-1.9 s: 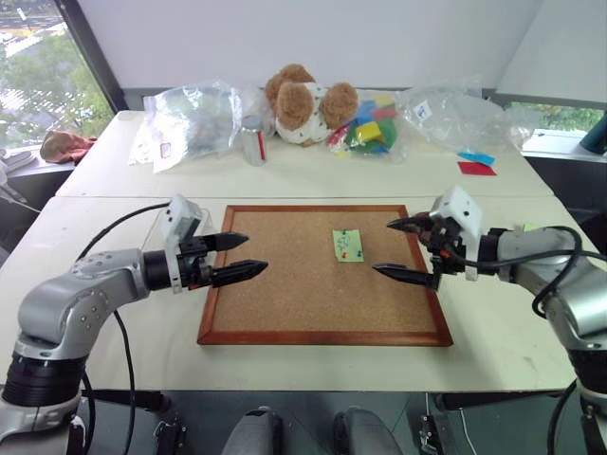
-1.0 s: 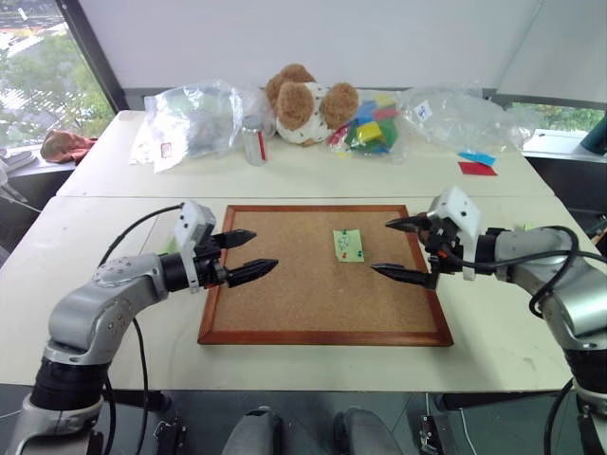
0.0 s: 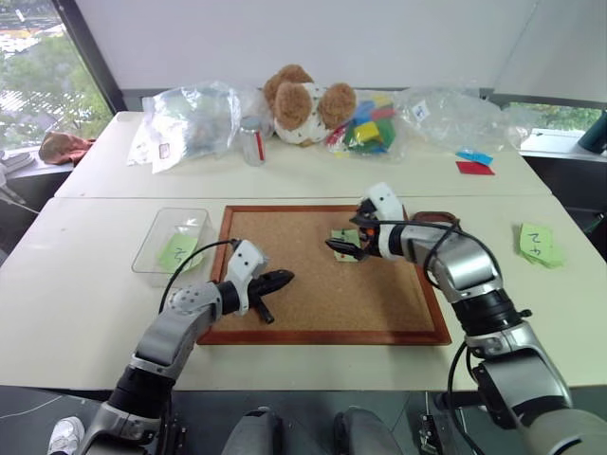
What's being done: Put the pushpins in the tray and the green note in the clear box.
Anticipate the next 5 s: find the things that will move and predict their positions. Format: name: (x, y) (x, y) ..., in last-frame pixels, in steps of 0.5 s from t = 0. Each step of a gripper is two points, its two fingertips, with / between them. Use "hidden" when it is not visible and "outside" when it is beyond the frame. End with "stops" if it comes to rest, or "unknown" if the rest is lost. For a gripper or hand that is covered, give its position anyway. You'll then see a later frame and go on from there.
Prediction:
teal pushpin: (342, 231) (339, 231) (339, 229) (399, 204) (433, 210) (434, 227) hidden hidden (428, 228) stops
green pushpin: hidden (353, 252) (353, 252) (353, 252) (353, 252) (354, 252) (354, 252) (354, 252) (353, 252) (353, 250) (401, 197)
right gripper: (349, 220)/(324, 242) (343, 227)/(330, 237) (340, 227)/(336, 230) (399, 202)/(396, 204) (433, 206)/(430, 211) (423, 219)/(417, 231) (394, 223)/(377, 244) (365, 235)/(348, 256) (358, 242)/(346, 253) (353, 248)/(350, 250) (401, 194)/(398, 196)

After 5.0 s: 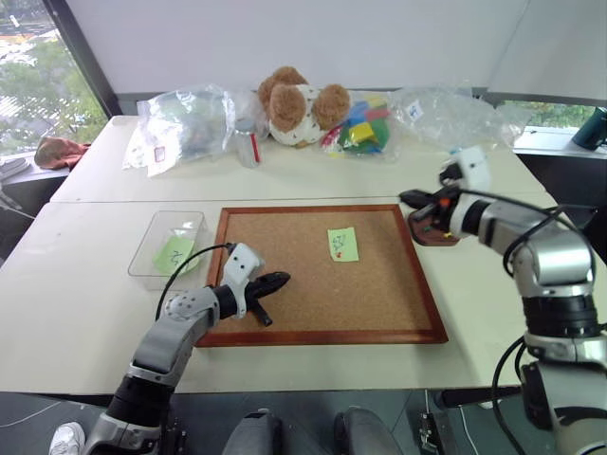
green paper note: (343, 245) (343, 245) (343, 245) (344, 245) (344, 245) (344, 245) (344, 245) (343, 244) (348, 214) (348, 213) (338, 218)
green pushpin: (401, 197) (423, 211) (436, 222) (439, 226) (439, 226) (439, 226) (439, 226) (439, 226) hidden hidden hidden
red pushpin: (339, 255) (339, 255) (339, 255) hidden (339, 255) (339, 255) (339, 255) (339, 253) (344, 225) (346, 226) (336, 232)
left gripper: (287, 275)/(290, 277) (288, 275)/(291, 277) (288, 275)/(291, 277) (289, 274)/(292, 276) (289, 274)/(292, 276) (289, 274)/(292, 276) (289, 274)/(292, 276) (289, 274)/(292, 276) (289, 274)/(292, 276) (302, 213)/(297, 223) (328, 191)/(316, 210)
right gripper: (401, 194)/(398, 196) (423, 208)/(419, 210) (442, 208)/(421, 216) (399, 217)/(372, 235) (341, 240)/(326, 258) (341, 242)/(328, 256) (343, 241)/(327, 257) (339, 251)/(336, 253) (343, 223)/(340, 225) (345, 224)/(342, 226) (336, 230)/(333, 232)

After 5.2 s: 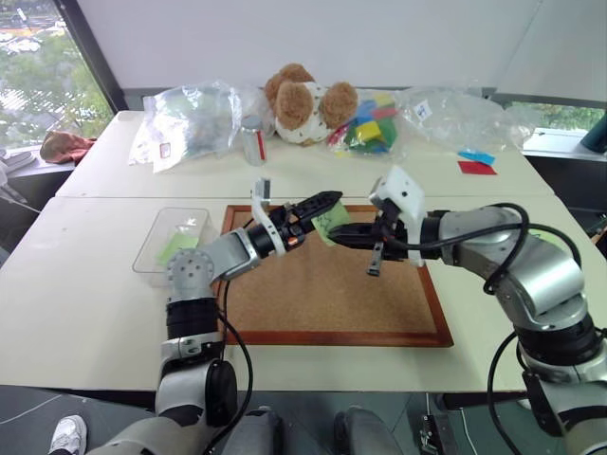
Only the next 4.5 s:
green paper note: (332, 222) (323, 221) (317, 221) (312, 222) (308, 220) (305, 219) (303, 219) (256, 191) (147, 203) (176, 253)
red pushpin: (330, 235) (325, 234) (329, 226) (373, 205) (426, 194) (423, 209) (420, 224) hidden hidden hidden
left gripper: (342, 193)/(327, 215) (343, 214)/(331, 221) (336, 217)/(329, 220) (325, 212)/(321, 217) (320, 209)/(317, 214) (318, 208)/(314, 213) (315, 208)/(311, 212) (267, 175)/(265, 180) (155, 192)/(157, 196) (184, 213)/(156, 241)
right gripper: (329, 233)/(327, 236) (324, 232)/(322, 235) (329, 224)/(327, 227) (372, 202)/(370, 204) (432, 183)/(424, 187) (441, 180)/(420, 191) (451, 177)/(417, 194) (370, 189)/(358, 227) (342, 206)/(336, 249) (339, 219)/(332, 264)

